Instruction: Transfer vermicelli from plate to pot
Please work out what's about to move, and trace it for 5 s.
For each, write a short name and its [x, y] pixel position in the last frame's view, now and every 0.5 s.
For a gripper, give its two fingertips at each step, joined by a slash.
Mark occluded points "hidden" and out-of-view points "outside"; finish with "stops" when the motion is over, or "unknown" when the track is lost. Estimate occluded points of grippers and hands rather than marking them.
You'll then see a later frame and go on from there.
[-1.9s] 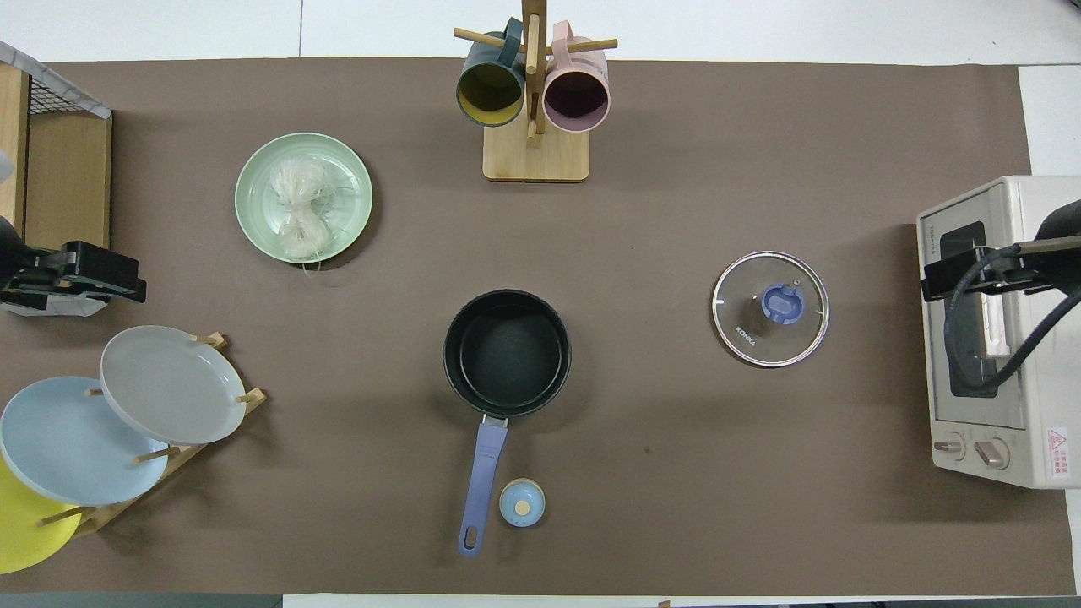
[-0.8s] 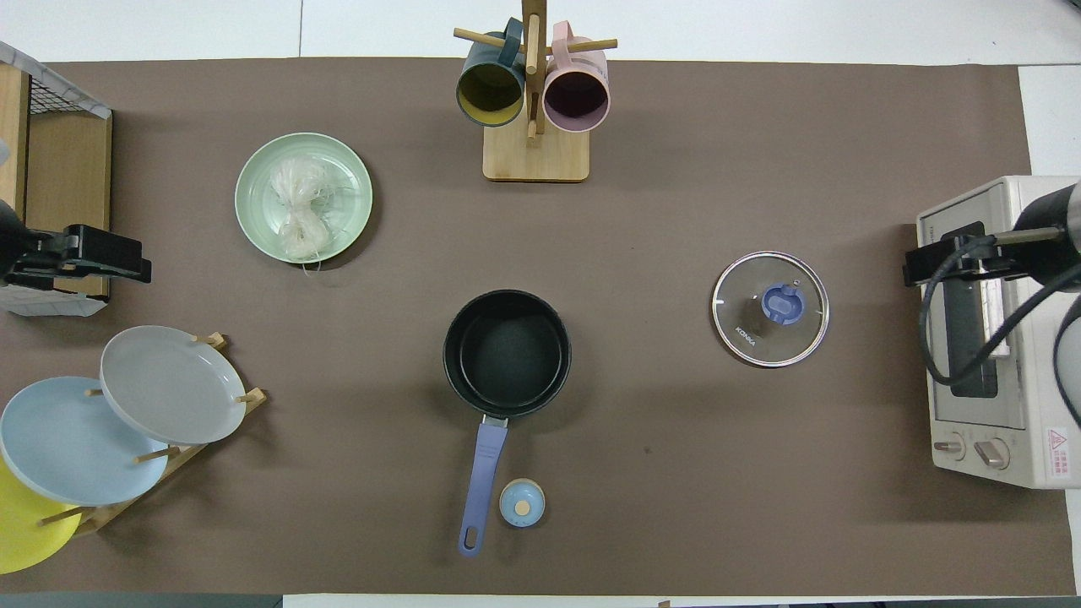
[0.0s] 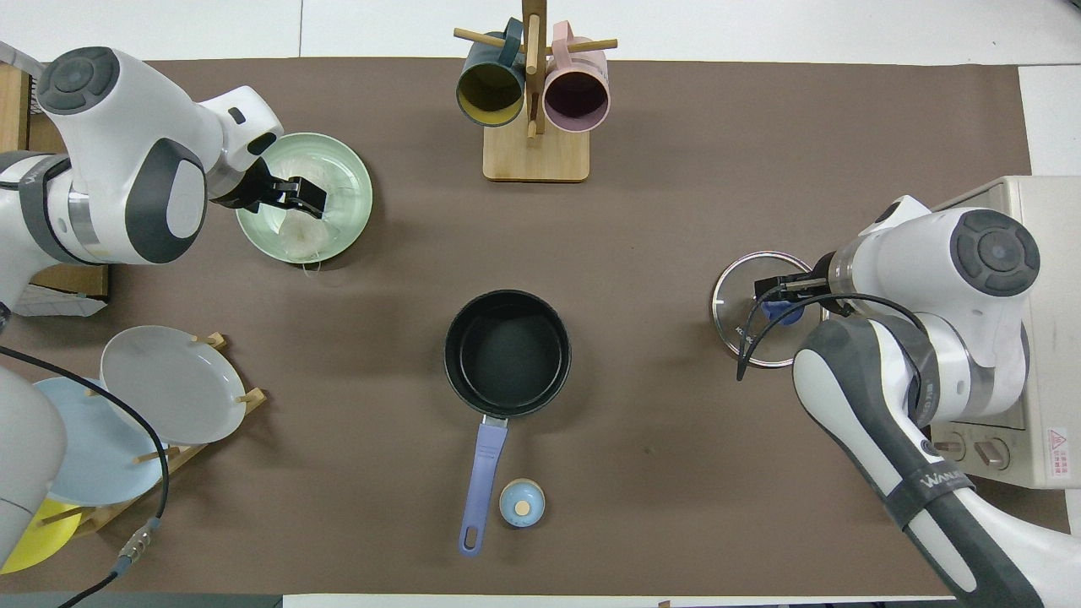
white vermicelli bundle: [301, 208] [301, 208] [301, 208] [283, 192] [295, 207] [472, 335] [518, 363] [507, 354] [502, 351] hidden hidden
glass lid with blue knob: [770, 309] [770, 309] [770, 309] [766, 308] [768, 302] [771, 301] [770, 302] [740, 310] [617, 348] [531, 369] [512, 365]
robot's left gripper: [314, 208]/[255, 203] [319, 206]/[262, 200] [309, 210]/[277, 205] [286, 189]/[271, 189] [346, 240]/[327, 242] [521, 376]/[503, 375] [518, 348]/[502, 349] [509, 336]/[468, 335] [307, 283]/[232, 284] [208, 281]/[127, 281] [163, 279]/[74, 280]
robot's right gripper: [827, 287]/[765, 292] [812, 297]/[752, 303] [806, 299]/[752, 305] [795, 300]/[754, 304] [801, 279]/[757, 286] [811, 281]/[761, 291] [804, 286]/[754, 295] [780, 294]/[728, 301] [638, 340]/[586, 340] [544, 374]/[494, 374] [537, 360]/[490, 360]

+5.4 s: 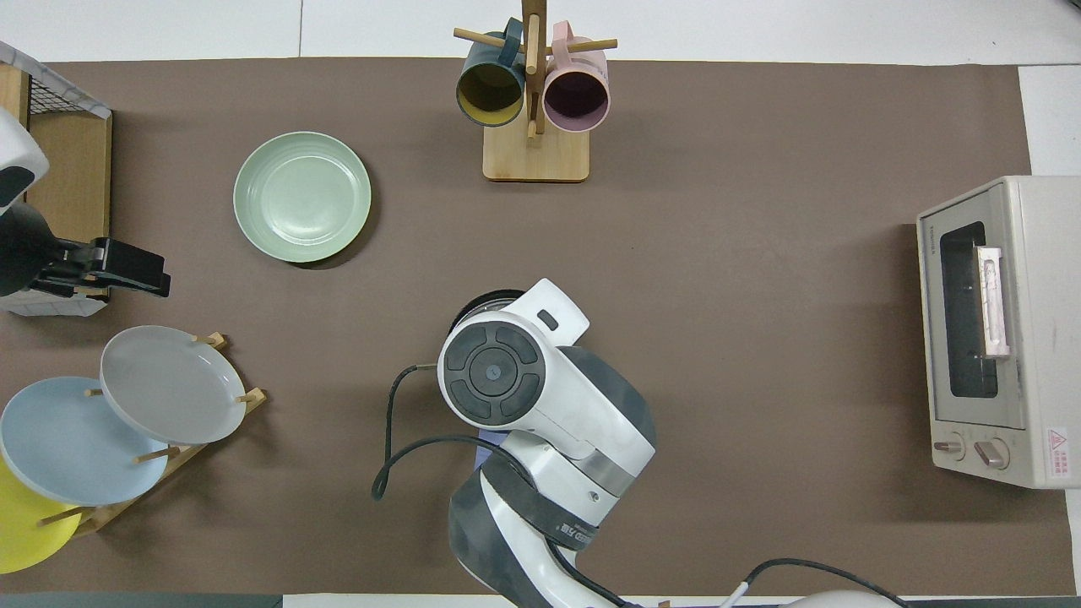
robot's left gripper: [158, 282]/[68, 284] [159, 280]/[70, 282] [149, 278]/[57, 280] [140, 277]/[48, 281] stops
robot's right gripper: [532, 358]/[485, 358] [525, 356]/[478, 357] [528, 345]/[482, 347] [531, 345]/[479, 347] [615, 296]/[544, 296] [775, 267]/[694, 267] [938, 283]/[844, 285] [957, 294]/[864, 301] [1009, 280]/[915, 288] [1006, 303]/[911, 312] [1027, 292]/[933, 297]

